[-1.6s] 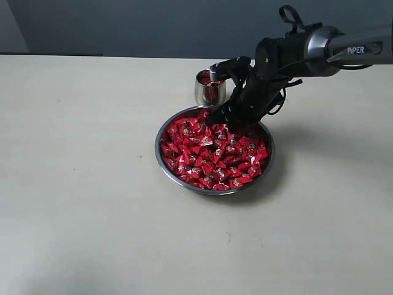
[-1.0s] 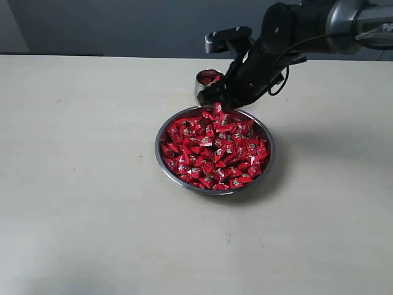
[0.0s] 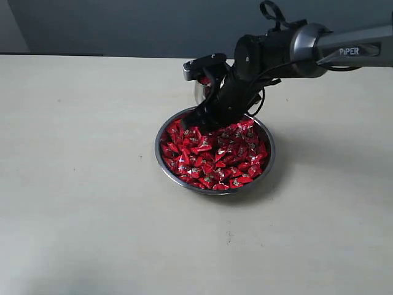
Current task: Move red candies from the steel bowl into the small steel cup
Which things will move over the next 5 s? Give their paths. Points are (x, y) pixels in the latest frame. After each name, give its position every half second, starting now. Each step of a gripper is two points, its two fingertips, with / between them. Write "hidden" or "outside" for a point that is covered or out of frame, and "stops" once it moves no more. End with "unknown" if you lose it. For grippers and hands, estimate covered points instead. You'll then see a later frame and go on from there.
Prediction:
red wrapped candy: (207, 135) (206, 133) (206, 131) (206, 76) (206, 78) hidden hidden hidden hidden hidden (206, 82)
red wrapped candy: hidden hidden (206, 131) (206, 131) (206, 131) (206, 131) (206, 131) (207, 132) (208, 125) (209, 90) (211, 75)
robot's right gripper: (197, 133)/(212, 128) (191, 143)/(208, 136) (207, 130)/(207, 130) (201, 70)/(202, 69) (205, 72)/(205, 72) (199, 70)/(213, 68) (190, 97)/(204, 91) (194, 135)/(206, 129) (205, 133)/(206, 133) (198, 84)/(198, 84) (206, 64)/(206, 64)

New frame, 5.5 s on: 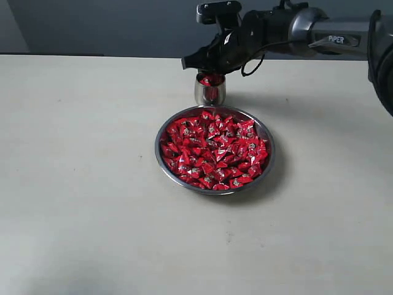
red wrapped candy: (199, 130) (199, 130) (199, 130) (200, 128) (201, 124) (202, 90) (205, 75) hidden (208, 71) hidden (208, 71)
robot's right gripper: (197, 70)/(215, 67) (203, 76)/(222, 70) (193, 112)/(210, 105) (188, 123)/(204, 116) (196, 122)/(196, 122) (193, 83)/(193, 83) (200, 58)/(200, 58) (198, 75)/(206, 73) (195, 62)/(211, 58) (200, 81)/(217, 77) (202, 121)/(218, 114)

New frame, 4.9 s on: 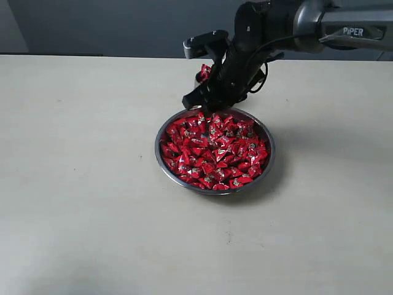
red wrapped candy: (215, 131) (215, 132) (214, 125) (215, 87) (215, 64) (215, 67) (214, 70) stops
robot's right gripper: (201, 117)/(217, 110) (203, 132)/(218, 126) (210, 119)/(211, 118) (204, 64)/(205, 64) (211, 69)/(212, 69) (206, 76)/(217, 74) (206, 61)/(217, 59) (206, 60)/(218, 57) (244, 25)/(245, 25) (391, 76)/(391, 76) outside

